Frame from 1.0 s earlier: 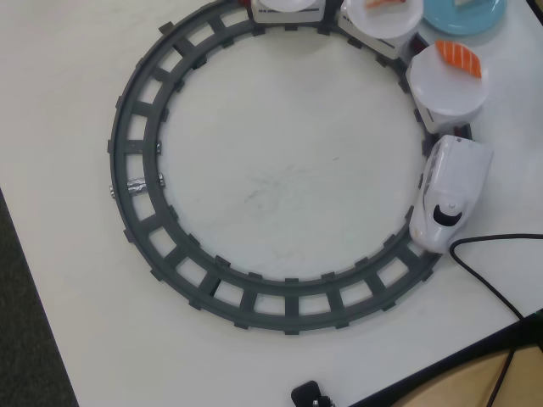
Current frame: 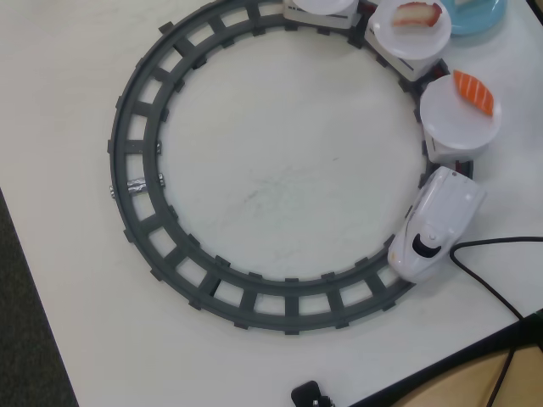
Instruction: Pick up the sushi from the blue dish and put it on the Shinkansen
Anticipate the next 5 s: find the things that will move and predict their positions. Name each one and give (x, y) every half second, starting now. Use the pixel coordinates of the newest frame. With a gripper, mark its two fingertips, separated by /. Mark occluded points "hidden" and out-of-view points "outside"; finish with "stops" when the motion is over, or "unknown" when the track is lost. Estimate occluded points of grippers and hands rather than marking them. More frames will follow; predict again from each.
white squid sushi: (466, 1) (466, 1) (466, 1) (466, 1) (466, 1) hidden hidden hidden hidden (464, 39) (461, 64)
white Shinkansen toy locomotive: (436, 224) (425, 238) (412, 252) (400, 263) (385, 275) (370, 284) (353, 291) (334, 297) (314, 299) (294, 302) (275, 301)
train car with white plate: (459, 116) (462, 133) (462, 150) (460, 166) (455, 184) (449, 200) (441, 215) (433, 231) (420, 245) (407, 259) (393, 270)
train car with white plate: (409, 32) (422, 43) (433, 56) (441, 70) (449, 85) (455, 100) (459, 116) (462, 133) (461, 150) (461, 167) (456, 183)
train car with white plate: (322, 2) (338, 3) (354, 6) (369, 10) (384, 15) (397, 23) (409, 32) (422, 43) (432, 57) (442, 70) (449, 86)
orange salmon sushi: (473, 92) (478, 111) (481, 131) (481, 149) (479, 168) (474, 187) (467, 204) (458, 222) (446, 239) (434, 256) (418, 270)
red and white octopus sushi: (417, 14) (429, 27) (441, 42) (450, 56) (458, 72) (465, 88) (469, 105) (472, 124) (471, 142) (471, 160) (467, 178)
white robot gripper: outside outside outside outside outside (462, 0)/(484, 12) (463, 0)/(474, 11) (465, 0)/(475, 9) (461, 17)/(473, 29) (457, 33)/(470, 48) (454, 58)/(466, 73)

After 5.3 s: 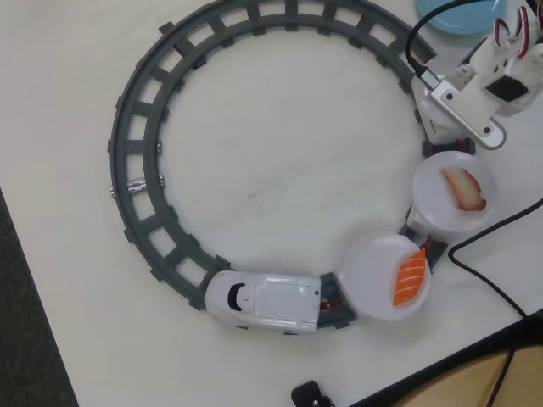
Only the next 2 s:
white squid sushi: (459, 79) (454, 94) (452, 107) (453, 122) (455, 137)
white Shinkansen toy locomotive: (264, 301) (245, 297) (228, 291) (213, 283) (198, 275)
train car with white plate: (384, 276) (367, 285) (350, 293) (332, 298) (314, 301)
train car with white plate: (454, 193) (446, 210) (436, 226) (425, 240) (414, 253)
train car with white plate: (453, 95) (458, 112) (461, 129) (461, 145) (461, 161)
orange salmon sushi: (409, 279) (391, 290) (373, 300) (353, 306) (334, 311)
red and white octopus sushi: (464, 189) (457, 208) (448, 224) (436, 239) (424, 253)
white robot gripper: (452, 73)/(464, 88) (447, 87)/(460, 102) (427, 103)/(458, 116) outside outside

